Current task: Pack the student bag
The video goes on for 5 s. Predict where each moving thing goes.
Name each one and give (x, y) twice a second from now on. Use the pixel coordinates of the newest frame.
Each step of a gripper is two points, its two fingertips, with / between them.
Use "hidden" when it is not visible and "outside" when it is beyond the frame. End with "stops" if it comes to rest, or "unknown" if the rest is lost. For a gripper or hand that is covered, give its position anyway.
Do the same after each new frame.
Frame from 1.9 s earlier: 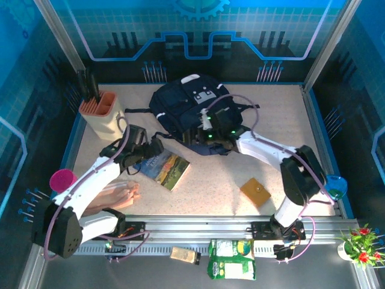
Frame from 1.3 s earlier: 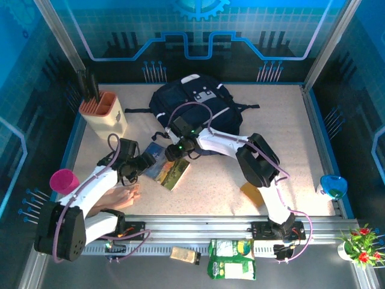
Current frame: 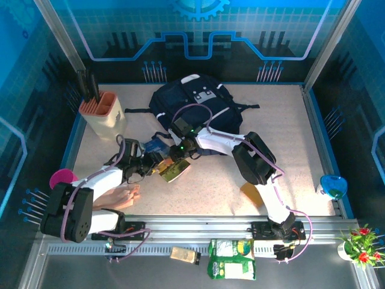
Animal Farm book: (162, 159) (164, 144) (166, 128) (182, 115) (191, 109) (202, 110) (224, 112) (240, 117) (255, 122) (260, 126) (251, 127)
robot's left gripper: (159, 165)/(163, 160) (152, 158)/(154, 156) (154, 135)/(156, 134) (182, 118)/(183, 117) (189, 115)/(190, 114) (187, 120)/(190, 115) (185, 121)/(198, 118) (205, 121)/(217, 127) (211, 124)/(220, 131) (210, 128)/(214, 131) (207, 118)/(208, 119)
robot's right gripper: (174, 159)/(180, 157) (177, 156)/(185, 153) (201, 129)/(211, 133) (207, 122)/(211, 132) (203, 121)/(204, 129) (205, 121)/(206, 122) (244, 120)/(246, 121) (265, 133)/(266, 134) (268, 135)/(269, 136) stops

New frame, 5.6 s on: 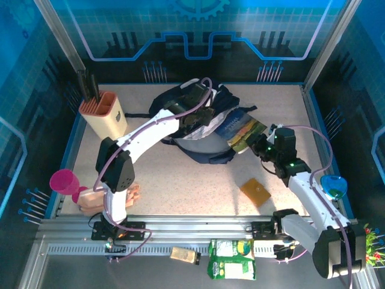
Animal Farm book: (240, 128) (216, 125) (202, 123) (202, 123) hidden hidden hidden hidden hidden hidden hidden
navy blue backpack: (196, 120) (203, 126) (203, 126) (202, 126) (203, 128) (202, 127) (202, 127) (202, 127) (198, 125) (195, 119) (194, 119)
robot's left gripper: (206, 113)/(206, 113) (208, 111)/(208, 112) (206, 112)/(207, 112) (204, 109)/(204, 109) (200, 120)/(210, 120) (160, 139)/(170, 133) (163, 143)/(170, 137) (168, 138)/(169, 137) (167, 133)/(168, 132) (172, 138)/(172, 137) (173, 138)/(173, 138)
robot's right gripper: (247, 138)/(248, 139) (224, 134)/(225, 136) (208, 126)/(210, 129) (217, 127)/(223, 136) (246, 127)/(257, 137) (245, 131)/(257, 140) (241, 134)/(253, 143) (238, 148)/(250, 157) (232, 148)/(238, 152) (233, 126)/(242, 131) (223, 132)/(236, 133)

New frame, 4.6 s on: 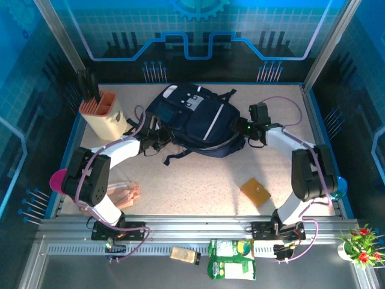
robot's left gripper: (173, 138)/(173, 138) (173, 138)/(173, 138) (174, 138)/(174, 138) (174, 138)/(175, 138) (175, 137)/(175, 137) (176, 137)/(176, 137) (175, 137)/(176, 137) (165, 130)/(170, 127) (160, 148)/(169, 138) (176, 150)/(180, 143) (178, 145)/(178, 144)
robot's right gripper: (235, 126)/(246, 130) (211, 140)/(224, 140) (183, 160)/(192, 158) (182, 150)/(189, 149) (186, 147)/(188, 146) (203, 150)/(203, 149) (228, 150)/(229, 150) (212, 152)/(212, 152) (190, 153)/(190, 153) (189, 154)/(190, 154) (206, 152)/(206, 152)

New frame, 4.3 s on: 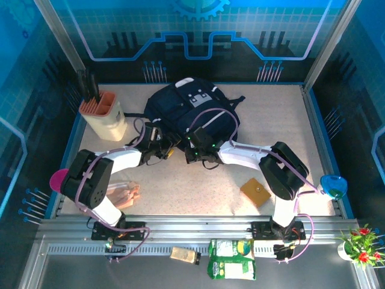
robot's left gripper: (173, 149)/(180, 140) (178, 145)/(179, 144) (175, 144)/(175, 143) (175, 143)/(176, 143) (176, 143)/(176, 143) (176, 143)/(176, 143) (176, 143)/(176, 143) (176, 143)/(176, 142) (176, 143)/(176, 142) (175, 138)/(176, 136) (152, 137)/(160, 128)
robot's right gripper: (189, 154)/(189, 154) (194, 154)/(195, 154) (225, 147)/(226, 147) (212, 150)/(221, 147) (205, 151)/(211, 148) (204, 154)/(209, 153) (204, 151)/(206, 150) (216, 151)/(217, 150) (229, 147)/(229, 147) (224, 149)/(224, 149) (191, 156)/(191, 156)

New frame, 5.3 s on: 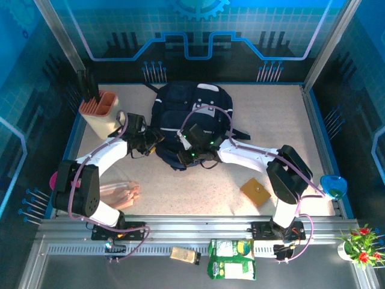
robot's left gripper: (155, 147)/(163, 138) (163, 148)/(165, 147) (165, 147)/(165, 147) (161, 145)/(166, 141) (179, 142)/(189, 145) (188, 149)/(194, 157) (190, 153)/(190, 154) (191, 151)/(191, 151) stops
robot's right gripper: (182, 158)/(182, 158) (187, 161)/(187, 161) (207, 160)/(207, 160) (211, 157)/(211, 157) (211, 152)/(211, 152) (211, 157)/(212, 157) (212, 159)/(219, 159) (208, 156)/(218, 154) (205, 148)/(215, 146) (204, 151)/(208, 149) (206, 149)/(206, 149)

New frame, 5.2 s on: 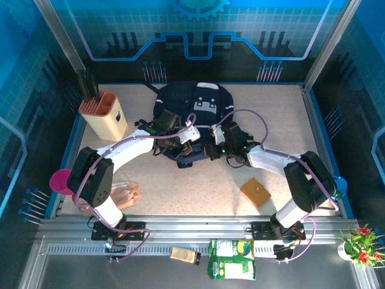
navy blue backpack: (192, 122) (193, 122) (193, 122) (194, 125) (194, 129) (194, 129) (194, 129) (190, 132) stops
robot's left gripper: (190, 149)/(190, 149) (190, 148)/(190, 148) (189, 148)/(189, 148) (192, 154)/(192, 154) (193, 144)/(199, 155) (195, 143)/(199, 153) (196, 146)/(196, 146) (186, 140)/(186, 140) stops
robot's right gripper: (206, 149)/(207, 149) (221, 146)/(222, 146) (229, 137)/(231, 136) (234, 129)/(241, 130) (234, 131)/(247, 133) (234, 132)/(247, 135) (231, 133)/(243, 136) (217, 118)/(226, 121) (211, 114)/(219, 116) (214, 122)/(217, 123) (217, 123)/(217, 123)

